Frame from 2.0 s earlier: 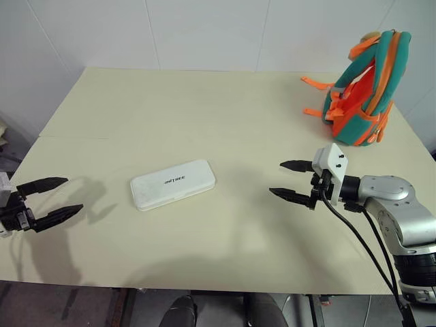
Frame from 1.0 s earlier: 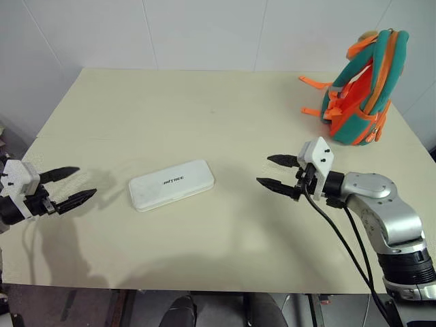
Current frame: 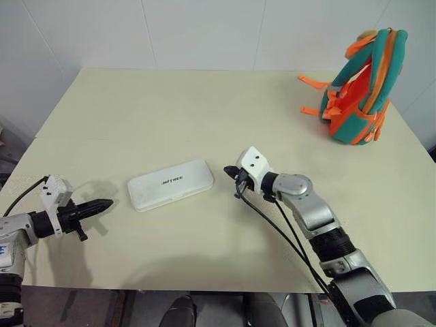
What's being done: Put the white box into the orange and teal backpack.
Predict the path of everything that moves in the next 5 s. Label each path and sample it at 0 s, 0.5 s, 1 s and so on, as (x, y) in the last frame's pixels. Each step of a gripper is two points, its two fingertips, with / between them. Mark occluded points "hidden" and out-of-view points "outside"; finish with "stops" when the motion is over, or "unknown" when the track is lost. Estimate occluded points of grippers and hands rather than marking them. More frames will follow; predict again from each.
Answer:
white box: (172, 185) (172, 185) (177, 188) (185, 193) (196, 199) (207, 203) (219, 207) (219, 209) (216, 212) (213, 214) (212, 214)
orange and teal backpack: (363, 93) (360, 91) (358, 90) (357, 90) (360, 91) (366, 94) (371, 96) stops
beige plush keychain: (367, 42) (363, 40) (361, 40) (360, 40) (363, 41) (369, 43) (374, 46) stops
left gripper: (112, 200)/(113, 203) (129, 196)/(129, 199) (135, 196)/(136, 199) (142, 197)/(142, 201) (153, 202)/(153, 205) (164, 205)/(164, 208) (176, 208)/(176, 211) (174, 204)/(176, 212) (168, 197)/(172, 212) (161, 189)/(168, 213) (159, 186)/(166, 208)
right gripper: (224, 168)/(223, 170) (216, 172)/(215, 174) (221, 179)/(220, 182) (228, 188)/(227, 191) (239, 195)/(238, 198) (251, 201)/(250, 203) (263, 206)/(263, 209) (264, 204)/(263, 213) (260, 200)/(260, 217) (257, 195)/(258, 222) (261, 192)/(260, 218)

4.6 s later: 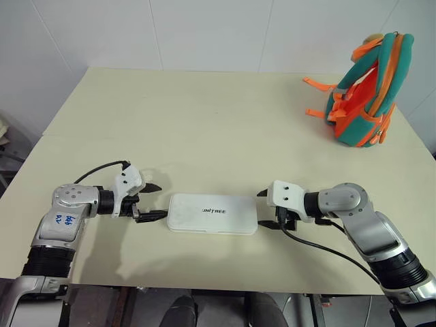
white box: (213, 214) (211, 214) (210, 214) (209, 214) (205, 212) (204, 210) (204, 209) (208, 208) (210, 202) (213, 201) (215, 200)
left gripper: (162, 189)/(168, 213) (158, 186)/(166, 207) (154, 183)/(164, 201) (154, 196)/(163, 208) (160, 204)/(168, 209) (166, 202)/(176, 207) (170, 205)/(178, 207) (172, 203)/(178, 202) (175, 191)/(182, 189) (178, 192)/(184, 191) (180, 193)/(187, 192)
right gripper: (256, 195)/(258, 222) (263, 191)/(261, 217) (269, 187)/(264, 212) (264, 194)/(259, 219) (255, 195)/(249, 220) (253, 191)/(247, 216) (253, 190)/(248, 215) (256, 189)/(252, 215) (258, 189)/(253, 215) (260, 187)/(256, 212) (263, 184)/(259, 210)

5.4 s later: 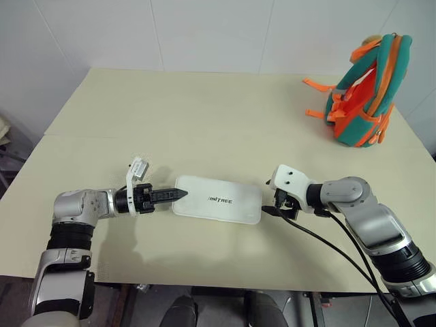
white box: (217, 200) (218, 198) (219, 198) (216, 183) (212, 171) (210, 166) (209, 165) (207, 167) (206, 172) (205, 169) (202, 170)
orange and teal backpack: (367, 95) (367, 95) (367, 95) (367, 95) (363, 92) (359, 90) (354, 87) (353, 87) (351, 85) (348, 84) (347, 84)
beige plush keychain: (371, 45) (371, 45) (371, 45) (371, 45) (366, 43) (361, 40) (356, 38) (355, 38) (352, 37) (349, 36) (348, 36)
left gripper: (182, 193)/(189, 193) (182, 192)/(189, 191) (183, 193)/(189, 191) (177, 183)/(183, 181) (173, 177)/(178, 173) (172, 176)/(176, 170) (170, 175)/(175, 169) (169, 178)/(173, 172) (170, 183)/(174, 176) (168, 180)/(172, 174) (166, 180)/(170, 174)
right gripper: (266, 183)/(261, 208) (267, 180)/(262, 205) (279, 173)/(270, 198) (295, 159)/(283, 183) (313, 138)/(316, 153) (334, 114)/(359, 120) (339, 99)/(373, 102) (339, 93)/(372, 95) (343, 86)/(375, 89) (341, 87)/(371, 90) (352, 89)/(358, 90)

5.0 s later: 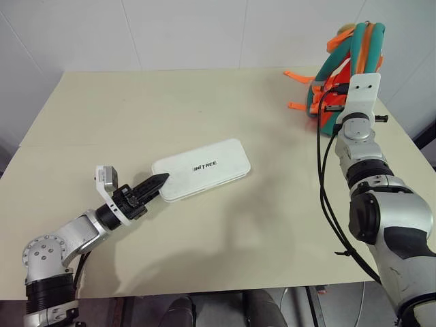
white box: (202, 170) (201, 167) (202, 166) (198, 167) (185, 161) (179, 161) (179, 161) (179, 161) (181, 157) stops
orange and teal backpack: (347, 84) (345, 83) (339, 84) (322, 100) (298, 122) (283, 139) (295, 148) (307, 141) (304, 142) (300, 144) (297, 143)
beige plush keychain: (348, 36) (347, 36) (345, 37) hidden (295, 68) (262, 87) (257, 104) (270, 94) (263, 98) (256, 103) (253, 103)
left gripper: (166, 180)/(170, 174) (165, 176)/(169, 170) (165, 174)/(170, 168) (162, 174)/(167, 167) (151, 167)/(154, 161) (146, 167)/(149, 161) (146, 167)/(150, 161) (146, 166)/(150, 160) (148, 163)/(151, 157) stops
right gripper: (352, 89)/(358, 90) (351, 88)/(356, 89) (340, 95)/(345, 96) (310, 120)/(312, 123) (286, 150)/(284, 153) (305, 178)/(303, 182) (329, 182)/(328, 185) (337, 172)/(325, 203) (348, 176)/(335, 207) (361, 180)/(347, 208) (308, 209)/(300, 242)

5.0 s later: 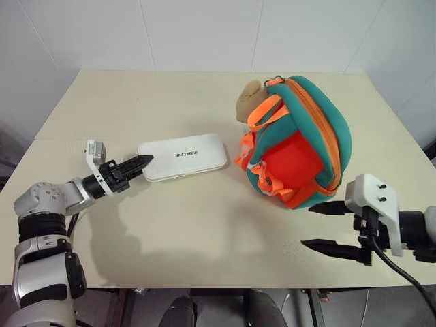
white box: (183, 157) (176, 160) (172, 162) (174, 167) (173, 169) (162, 167) (151, 160) (143, 152) (143, 151) (118, 136) (139, 138)
orange and teal backpack: (297, 143) (297, 143) (297, 143) (296, 138) (293, 135) (293, 137) (285, 151) (277, 166) (274, 176) (273, 175) (274, 168)
beige plush keychain: (253, 103) (253, 103) (253, 103) (253, 96) (252, 91) (247, 98) (228, 138) (222, 170) (224, 185) (225, 185) (224, 178)
left gripper: (150, 163)/(154, 157) (142, 166)/(146, 160) (137, 169)/(140, 163) (139, 175)/(143, 168) (139, 177)/(143, 171) (128, 175)/(131, 168) (117, 167)/(120, 161) (107, 159)/(111, 153) (106, 157)/(109, 151) (68, 137)/(75, 143) (86, 130)/(95, 143)
right gripper: (308, 209)/(300, 242) (264, 172)/(247, 195) (265, 151)/(241, 165) (261, 135)/(236, 143) (255, 128)/(241, 130) (244, 136)/(238, 137) (235, 179)/(232, 182) (242, 211)/(239, 216) (250, 224)/(249, 231) (254, 221)/(253, 227) (251, 212)/(250, 218)

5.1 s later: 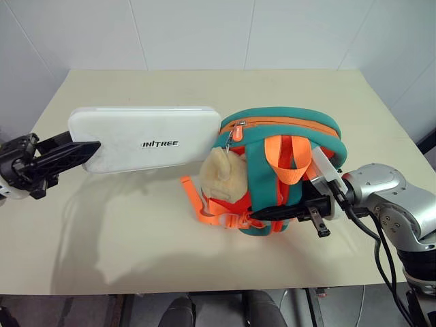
white box: (146, 139) (175, 145) (211, 158) (242, 167) hidden hidden hidden hidden hidden hidden hidden
orange and teal backpack: (275, 167) (278, 167) (274, 167) (272, 167) (269, 168) (262, 168) (256, 166) (253, 166) stops
beige plush keychain: (224, 176) (222, 178) (212, 183) (208, 179) (205, 183) (204, 188) (203, 184) (202, 184) (208, 188) (207, 183) (183, 171)
left gripper: (93, 129)/(102, 144) (124, 130)/(133, 149) (175, 140)/(178, 159) (226, 151)/(228, 168) (246, 152)/(247, 177) (232, 146)/(233, 183) (205, 146)/(210, 184) (183, 153)/(190, 196) (201, 172)/(214, 204) (200, 175)/(209, 189) (174, 161)/(183, 176)
right gripper: (250, 211)/(249, 216) (250, 209)/(248, 214) (247, 208)/(245, 213) (243, 207)/(241, 212) (240, 207)/(238, 213) (237, 206)/(235, 211) (232, 203)/(230, 208) (230, 203)/(228, 207) stops

